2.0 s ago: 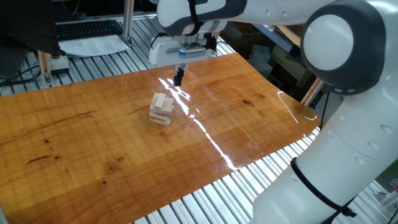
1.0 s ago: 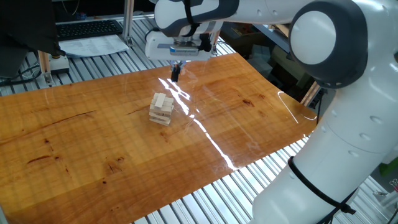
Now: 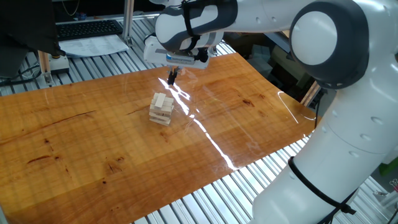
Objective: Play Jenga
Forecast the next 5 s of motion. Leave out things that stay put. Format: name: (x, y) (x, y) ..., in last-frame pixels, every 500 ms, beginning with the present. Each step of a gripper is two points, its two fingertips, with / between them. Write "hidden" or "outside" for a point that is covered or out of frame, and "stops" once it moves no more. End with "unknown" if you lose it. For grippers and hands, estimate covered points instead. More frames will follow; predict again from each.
gripper: (171, 84)/(171, 84) (170, 85)/(170, 85) (169, 87)/(169, 87) (169, 87)/(169, 87) (169, 87)/(169, 87) (167, 86)/(167, 86) (164, 84)/(164, 84) (160, 80)/(160, 80) (156, 80)/(156, 80) (154, 83)/(154, 83) (154, 85)/(154, 85)

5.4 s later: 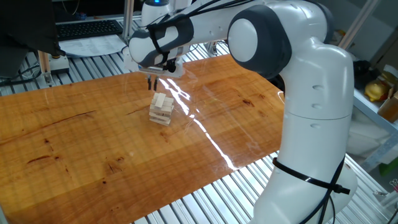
gripper: (153, 85)/(153, 85) (153, 85)/(153, 85) (155, 86)/(152, 85) (165, 93)/(144, 90) (168, 95)/(148, 93) (167, 98)/(145, 96) stops

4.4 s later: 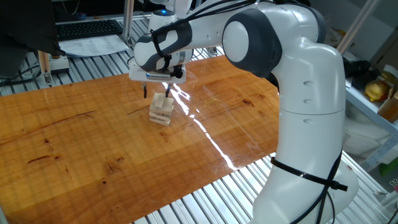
gripper: (166, 99)/(145, 98) (166, 99)/(145, 98) (166, 99)/(145, 98) (158, 98)/(153, 98) stops

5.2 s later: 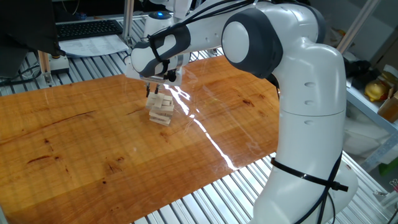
light wooden Jenga block: (150, 101) (149, 101) (149, 101) (149, 100) (149, 100) (148, 100) (149, 100) (148, 100) (146, 101) (142, 101) (141, 101)
gripper: (154, 97)/(149, 97) (153, 97)/(148, 96) (153, 97)/(148, 96) (152, 96)/(147, 95) (152, 96)/(147, 96) (152, 97)/(147, 96) (151, 96)/(146, 96) (151, 96)/(146, 96) (150, 97)/(145, 96) (146, 98)/(141, 97) (145, 99)/(140, 98)

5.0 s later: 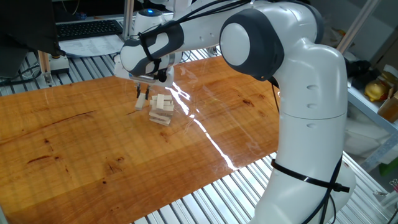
light wooden Jenga block: (141, 101) (134, 101) (135, 102) (135, 102) (136, 102) (135, 106) (135, 114) stops
gripper: (145, 99)/(140, 98) (138, 98)/(133, 97) (138, 99)/(133, 98) (138, 98)/(133, 98) (138, 98)/(133, 98) (138, 98)/(133, 98) (138, 98)/(133, 98) (138, 98)/(133, 98) (147, 99)/(124, 97) stops

